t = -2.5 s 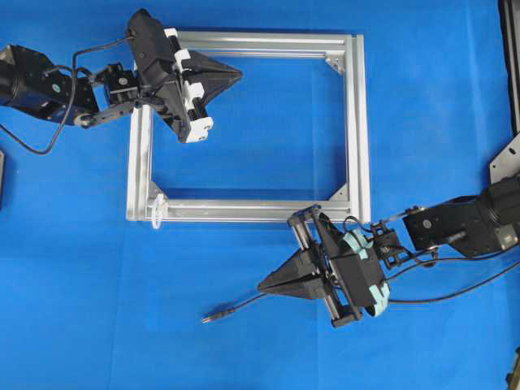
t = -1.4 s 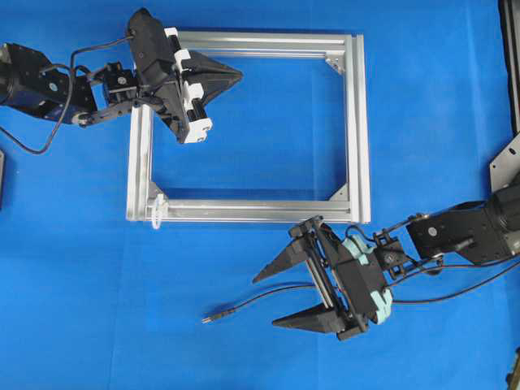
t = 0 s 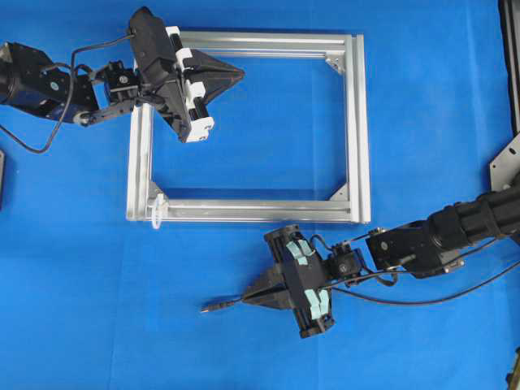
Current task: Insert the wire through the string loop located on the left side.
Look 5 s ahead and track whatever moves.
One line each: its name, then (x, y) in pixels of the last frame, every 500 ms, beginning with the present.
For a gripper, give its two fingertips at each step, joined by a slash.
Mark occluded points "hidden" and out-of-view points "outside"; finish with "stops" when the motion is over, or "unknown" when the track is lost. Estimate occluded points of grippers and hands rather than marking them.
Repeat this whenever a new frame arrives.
black wire with plug: (361, 296) (360, 295) (359, 294) (360, 293) (360, 293) (360, 293) (360, 293) (360, 280) (357, 245) (348, 241) (338, 247)
robot's right gripper: (246, 302)/(245, 301) (246, 303)/(246, 302) (250, 303)/(250, 302) (250, 302)/(250, 301) (250, 302)/(250, 301) (250, 302)/(250, 301) (250, 303)/(250, 302) (249, 276)/(249, 275) (246, 213)/(246, 212) (235, 211)/(235, 210) (211, 213)/(211, 212)

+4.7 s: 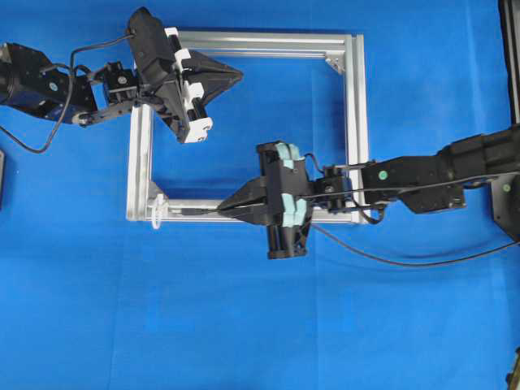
black wire with plug: (344, 244) (338, 247) (337, 247) (336, 247) (336, 247) (336, 247) (326, 246) (319, 247) stops
robot's left gripper: (243, 73)/(244, 76) (243, 73)/(244, 76) (242, 73)/(244, 76) (242, 73)/(244, 76) (242, 73)/(243, 76) (242, 73)/(243, 76) (242, 73)/(243, 76) (242, 73)/(243, 76) (242, 73)/(243, 76) (227, 79)/(228, 82) (160, 95)/(162, 99)
robot's right gripper: (220, 212)/(220, 211) (208, 214)/(208, 213) (206, 214)/(206, 213) (206, 214)/(206, 213) (206, 214)/(206, 213) (206, 214)/(206, 213) (184, 215)/(184, 214) (166, 215)/(166, 214) stops

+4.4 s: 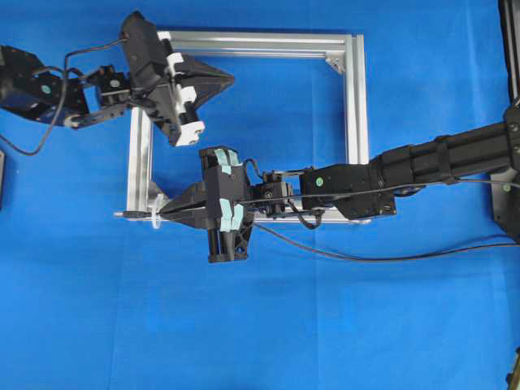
robot's left gripper: (234, 77)/(235, 80) (171, 93)/(173, 96) (135, 101)/(136, 105) (137, 163)/(137, 166) (134, 186)/(133, 190) (133, 191)/(132, 202) (139, 202)/(123, 258) (138, 203)/(123, 259) (143, 203)/(130, 256) stops

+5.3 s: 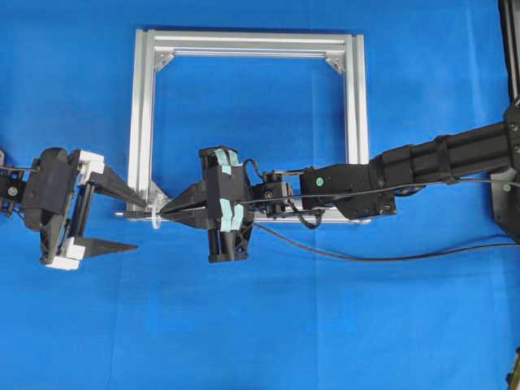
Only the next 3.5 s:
black wire with plug: (315, 248) (315, 248) (315, 248) (314, 249) (296, 258) (275, 260) (269, 254) (265, 249)
robot's left gripper: (145, 202)/(134, 250) (147, 208)/(146, 216) (147, 207)/(146, 216) (144, 208)/(142, 216) (110, 219)/(107, 227) (68, 212)/(66, 220) (46, 207)/(44, 215) (48, 203)/(43, 219)
robot's right gripper: (162, 214)/(162, 213) (162, 213)/(162, 212) (162, 218)/(162, 207) (163, 239)/(165, 186) (165, 241)/(166, 188) stops

